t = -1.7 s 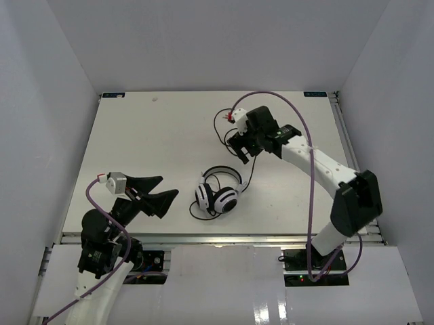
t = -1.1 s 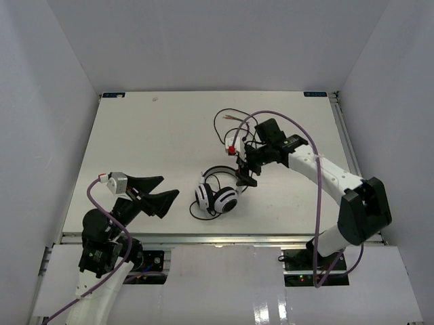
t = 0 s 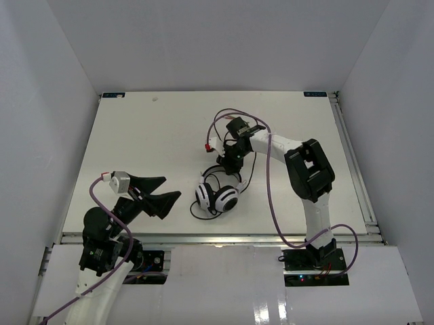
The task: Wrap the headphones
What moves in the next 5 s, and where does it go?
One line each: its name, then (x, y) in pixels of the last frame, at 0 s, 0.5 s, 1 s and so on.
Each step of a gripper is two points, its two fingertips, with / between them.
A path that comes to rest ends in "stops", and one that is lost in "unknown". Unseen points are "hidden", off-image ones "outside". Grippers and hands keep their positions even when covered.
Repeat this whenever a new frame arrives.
white and black headphones: (220, 190) (233, 156) (246, 123) (255, 101) (257, 104) (264, 101) (268, 123) (263, 152) (253, 145) (250, 117) (255, 97)
black headphone cable: (228, 161) (230, 154) (233, 147) (235, 143) (235, 144) (235, 144) (233, 147) (232, 146) (235, 145) (240, 141) (242, 132)
robot's left gripper: (165, 177)/(179, 190) (167, 176)/(181, 186) (180, 171)/(191, 182) (204, 161)/(215, 174) (226, 158)/(230, 164) (227, 160)/(234, 169) (229, 156)/(229, 156) (211, 130)/(211, 130) (222, 148)/(222, 148) (253, 146)/(253, 146) (255, 172)/(266, 180)
robot's right gripper: (227, 174)/(227, 169) (229, 148)/(229, 147) (261, 95)/(262, 94) (283, 93)/(283, 93) (284, 92)/(284, 92) (288, 91)/(288, 91) (288, 98)/(289, 98) (263, 145)/(264, 145) (281, 120)/(282, 119) (271, 108)/(272, 108) (285, 100)/(286, 100)

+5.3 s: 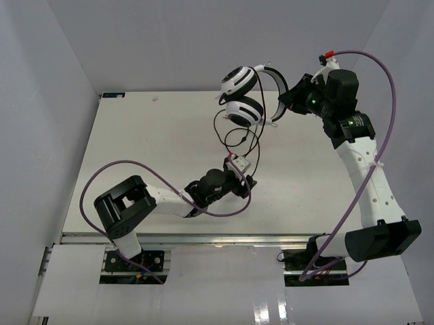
white and black headphones: (252, 96) (256, 100) (255, 102) (253, 108) (254, 115) (261, 140) (265, 155) (256, 136) (249, 119) (250, 102) (267, 102)
black headphone cable: (243, 129) (250, 130) (250, 130) (250, 132) (249, 134) (247, 136) (244, 137) (242, 135) (241, 134) (246, 138) (254, 132)
robot's left gripper: (244, 170)/(257, 182) (230, 167)/(244, 179) (248, 177)/(258, 192) (266, 178)/(269, 182) (253, 180)/(253, 180) (225, 161)/(225, 161) (229, 143)/(229, 143) (247, 144)/(247, 144) (263, 140)/(267, 139) (254, 171)/(263, 179) (251, 172)/(251, 172)
robot's right gripper: (281, 97)/(281, 97) (282, 97)/(283, 97) (280, 100)/(280, 101) (278, 106)/(278, 106) (278, 107)/(279, 107) (288, 111)/(289, 111) (283, 127)/(283, 126) (280, 109)/(281, 108) (273, 111)/(274, 111) (277, 99)/(278, 99) (292, 92)/(293, 92)

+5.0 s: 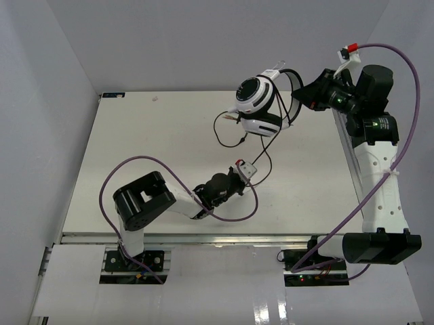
white and black headphones: (267, 102) (267, 145) (260, 152) (249, 127) (247, 104) (265, 108) (265, 146) (260, 145) (246, 119) (252, 105) (254, 117)
black headphone cable: (254, 132) (245, 144) (240, 144) (238, 139) (241, 134) (252, 136) (248, 146) (243, 145) (239, 142) (248, 135) (249, 137)
robot's left gripper: (251, 172)/(251, 172) (231, 156)/(231, 156) (233, 152)/(233, 152) (247, 151)/(248, 152) (263, 184)/(265, 187) (249, 177)/(249, 177) (227, 142)/(227, 142) (234, 145)/(234, 145) (256, 166)/(257, 167) (262, 173)/(264, 174) (249, 163)/(249, 163)
robot's right gripper: (292, 92)/(293, 92) (283, 113)/(284, 112) (279, 121)/(280, 120) (274, 109)/(274, 108) (282, 98)/(283, 97) (283, 99)/(284, 99) (292, 120)/(293, 119) (276, 119)/(277, 119) (277, 102)/(278, 102) (283, 104)/(284, 104) (281, 113)/(282, 112)

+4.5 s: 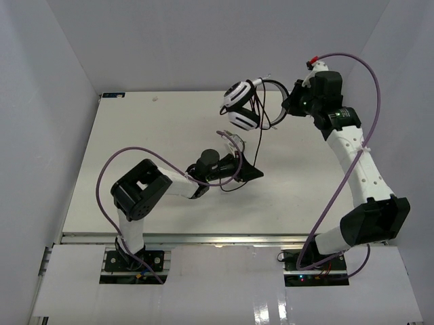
white and black headphones: (252, 104) (254, 118) (256, 131) (255, 137) (244, 114) (248, 122) (250, 144) (254, 146) (253, 138) (242, 126) (241, 127)
black headphone cable: (248, 134) (249, 137) (250, 140) (251, 142) (252, 133) (255, 132) (261, 156) (263, 156) (259, 146) (252, 136) (252, 135)
robot's left gripper: (261, 173)/(264, 174) (247, 161)/(247, 161) (235, 146)/(236, 146) (248, 166)/(248, 167) (260, 175)/(261, 176) (254, 164)/(256, 165) (248, 165)/(250, 162) (244, 173)/(248, 184) (251, 176)/(262, 191) (239, 182)/(253, 196) (249, 175)/(263, 190)
robot's right gripper: (284, 103)/(285, 103) (282, 115)/(282, 114) (279, 125)/(280, 124) (281, 114)/(282, 113) (277, 103)/(278, 103) (274, 108)/(275, 107) (271, 127)/(271, 126) (272, 122)/(273, 121) (273, 118)/(275, 117) (267, 117)/(268, 116) (266, 117)/(267, 117)

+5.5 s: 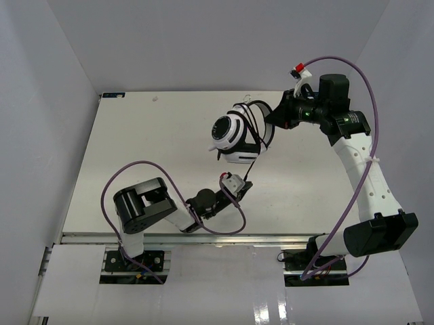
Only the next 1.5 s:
white and black headphones: (241, 132) (250, 170) (245, 174) (246, 176)
black headphone cable: (250, 137) (245, 167) (237, 171) (233, 171)
robot's left gripper: (252, 183)/(252, 183) (234, 177)/(234, 177) (229, 177)/(229, 177) (221, 166)/(223, 168)
robot's right gripper: (264, 118)/(265, 118) (261, 137)/(261, 136) (258, 142)/(258, 141) (255, 150)/(255, 149)

